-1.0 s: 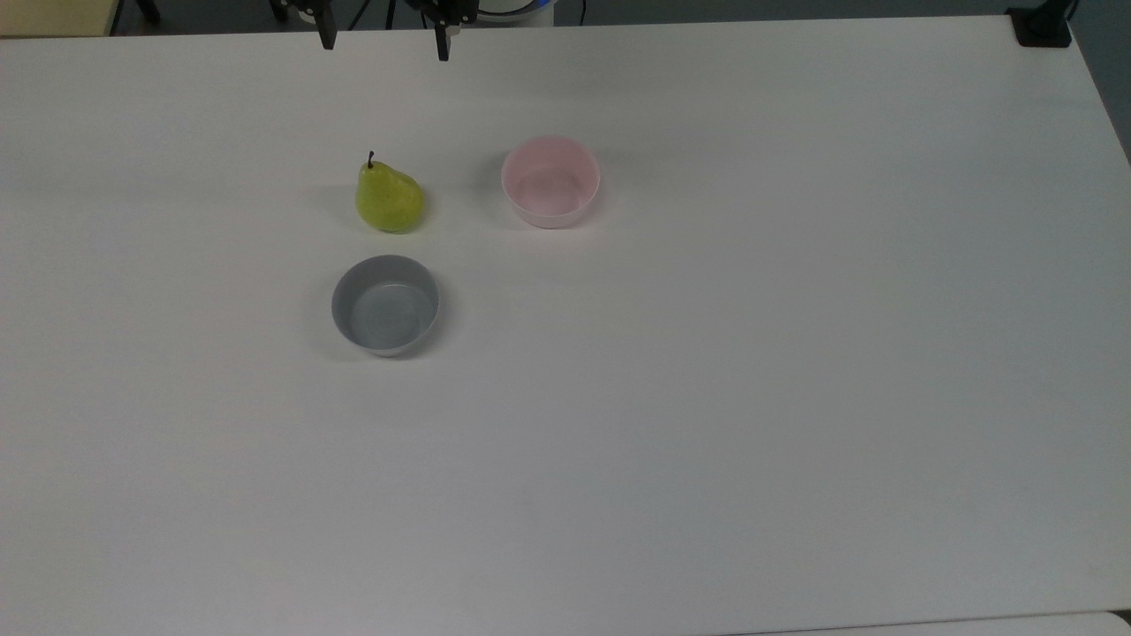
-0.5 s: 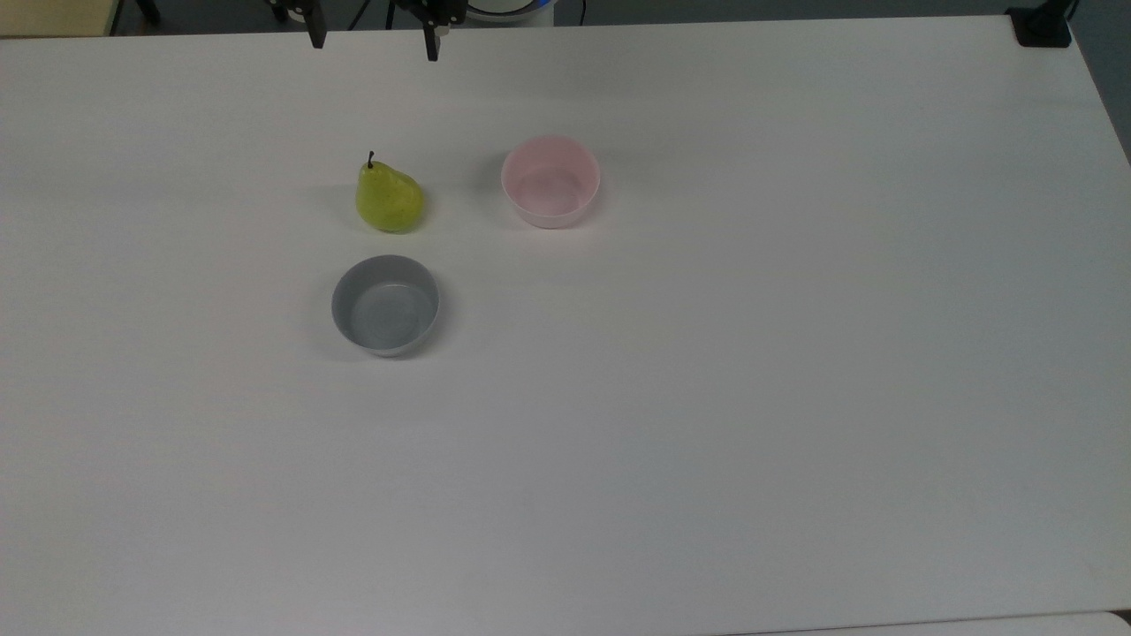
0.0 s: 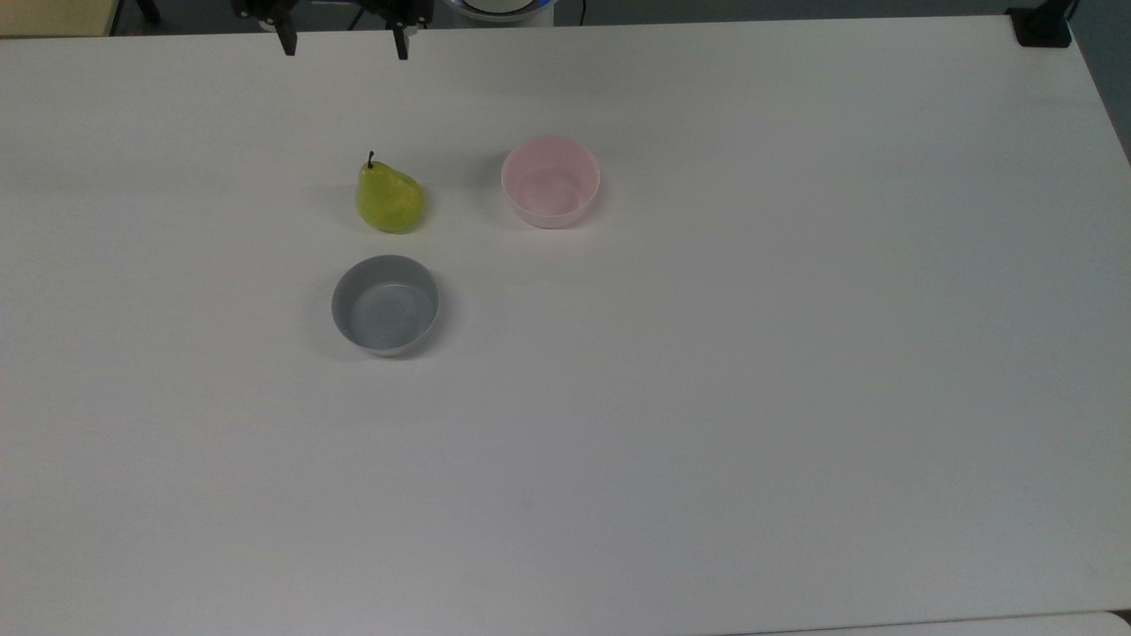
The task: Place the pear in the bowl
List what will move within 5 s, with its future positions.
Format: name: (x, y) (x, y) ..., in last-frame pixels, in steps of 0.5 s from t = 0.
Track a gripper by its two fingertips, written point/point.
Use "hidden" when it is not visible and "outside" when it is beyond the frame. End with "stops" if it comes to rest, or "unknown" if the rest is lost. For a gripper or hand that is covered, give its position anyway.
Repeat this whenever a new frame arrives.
green pear: (391, 198) (391, 198) (391, 198) (391, 198) (391, 198) (389, 197) (387, 196) (373, 159) (446, 131) (534, 141) (555, 175)
black two-finger gripper: (290, 53)/(403, 58) (282, 99)/(382, 88) (306, 149)/(396, 134) (334, 185)/(419, 170) (350, 203)/(429, 190) (352, 206)/(426, 194) (353, 205)/(423, 194) (334, 166)/(409, 161) (407, 136)/(483, 135) (498, 146)/(568, 145) (520, 177)/(592, 175)

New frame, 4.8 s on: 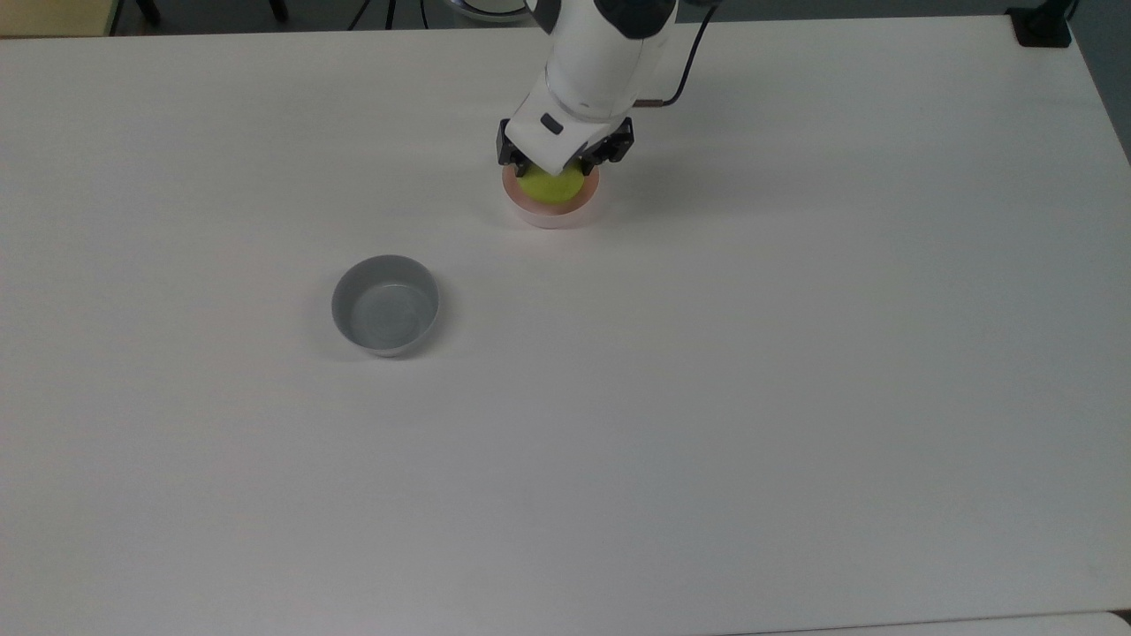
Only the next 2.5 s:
black two-finger gripper: (520, 175)/(587, 173) (521, 180)/(599, 178) (524, 174)/(606, 175) (483, 149)/(577, 155) (401, 88)/(507, 100) (357, 48)/(467, 60)

